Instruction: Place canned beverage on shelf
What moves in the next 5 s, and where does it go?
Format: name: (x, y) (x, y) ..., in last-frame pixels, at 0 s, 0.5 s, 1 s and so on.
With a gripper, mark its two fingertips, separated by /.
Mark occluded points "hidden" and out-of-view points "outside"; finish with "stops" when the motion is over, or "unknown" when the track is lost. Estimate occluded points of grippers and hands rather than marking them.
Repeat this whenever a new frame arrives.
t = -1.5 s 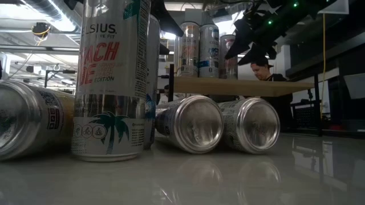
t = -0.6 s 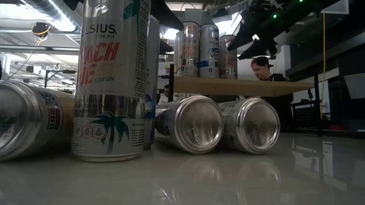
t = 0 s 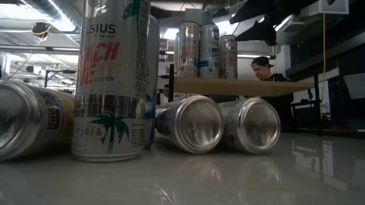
Celsius Peach Vibe can: (112, 71) (112, 71) (112, 71) (112, 71) (112, 71) (113, 72) (113, 71) (112, 71) (118, 58) hidden hidden
silver can with orange-yellow label: (189, 124) (189, 124) (189, 124) (189, 124) (189, 124) (192, 124) (202, 124) (210, 124) (211, 124) (207, 124) (202, 124)
silver can with green leaf pattern: (245, 125) (245, 125) (245, 125) (245, 125) (245, 125) (248, 125) (261, 125) (269, 126) (270, 126) (265, 126) (260, 125)
robot's left gripper: (173, 16)/outside outside outside outside outside (122, 46)/outside (127, 64)/(132, 12) (128, 63)/(135, 14) (131, 54)/(136, 15) outside outside
robot's right gripper: (230, 24)/(235, 41) (235, 7)/(240, 29) (241, 9)/(242, 34) outside/(253, 23) outside/(255, 21) outside/(255, 22) outside/(255, 22) outside/(255, 22) outside/(255, 22) outside/(255, 20) outside

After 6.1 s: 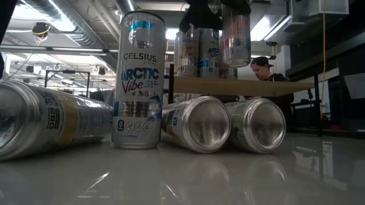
Celsius Peach Vibe can: (236, 32) (238, 30) (240, 30) (239, 29) (239, 29) (239, 30) (239, 30) (240, 31) (242, 31) (243, 34) (241, 43)
robot's left gripper: (230, 27)/(246, 14) (232, 24)/(248, 10) (234, 21)/(250, 6) (233, 22)/(250, 7) (233, 22)/(249, 7) (233, 22)/(249, 7) (232, 22)/(250, 6) (231, 24)/(253, 3) (226, 31)/(252, 9) (222, 33)/(248, 11) (222, 33)/(248, 11)
robot's right gripper: outside outside outside/(235, 2) outside outside outside/(231, 9) outside/(232, 7) outside/(232, 7) outside/(238, 5) (237, 3)/(236, 15) (236, 19)/(236, 29)

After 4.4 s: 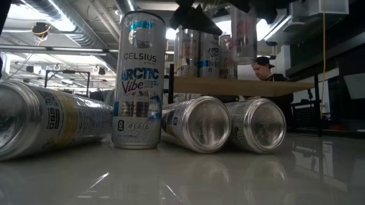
Celsius Peach Vibe can: (244, 32) (241, 42) (238, 48) (235, 51) stops
robot's right gripper: outside/(237, 12) (236, 17)/(236, 27) (233, 27)/(233, 36) (230, 29)/(230, 37) (229, 31)/(231, 39) (229, 32)/(231, 40) (229, 31)/(231, 40) (229, 30)/(231, 41) (232, 23)/(234, 34) (242, 6)/(242, 18) outside/(242, 3)

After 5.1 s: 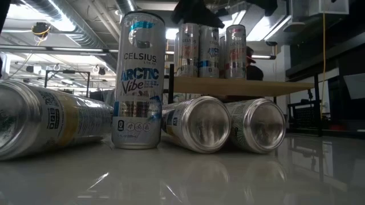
silver can with yellow band: (48, 119) (48, 119) (48, 119) (48, 119) (47, 119) (46, 119) (44, 118) (45, 118) (47, 118) (76, 96) (106, 73)
robot's left gripper: (224, 27)/(250, 3) outside outside outside (36, 57)/(89, 40) (46, 114)/(98, 101) (45, 133)/(93, 122) (51, 135)/(85, 128) (63, 130)/(91, 124) (82, 104)/(107, 96) (112, 69)/(132, 59)

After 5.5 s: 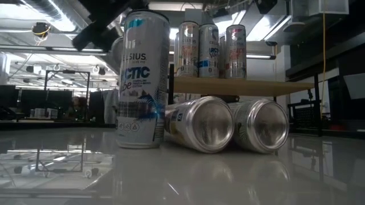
silver can with yellow band: (135, 50) (158, 34) (174, 21) (183, 15) (191, 14) (204, 11) (205, 8) (210, 11) (231, 24) (253, 36) (261, 48)
robot's left gripper: (141, 59)/(159, 46) (160, 46)/(177, 33) (176, 27)/(192, 12) (186, 17)/(201, 1) (195, 17)/(210, 2) (209, 9)/outside (210, 4)/outside (209, 7)/outside (208, 10)/outside (205, 18)/outside (202, 24)/(222, 2)
robot's right gripper: outside outside outside outside/(232, 11) outside/(230, 1) outside outside outside outside outside/(237, 16) (240, 24)/(243, 35)

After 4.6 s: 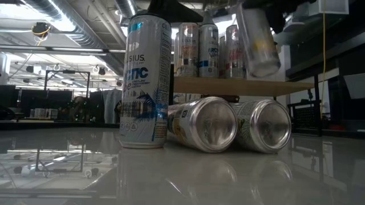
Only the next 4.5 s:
silver can with yellow band: (257, 39) (263, 50) (270, 75) (270, 92) (269, 101) (268, 102) (268, 102) (265, 101) stops
robot's left gripper: (204, 19)/outside (201, 25)/(222, 3) (201, 25)/(222, 4) (201, 26)/(222, 5) stops
robot's right gripper: (242, 7)/(241, 23) (242, 24)/(246, 33) (258, 44)/(266, 53) (257, 60)/(267, 64) (256, 72)/(267, 75) (255, 76)/(266, 78) (254, 81)/(268, 83) (250, 79)/(265, 84) (242, 63)/(255, 64) (245, 56)/(259, 57)

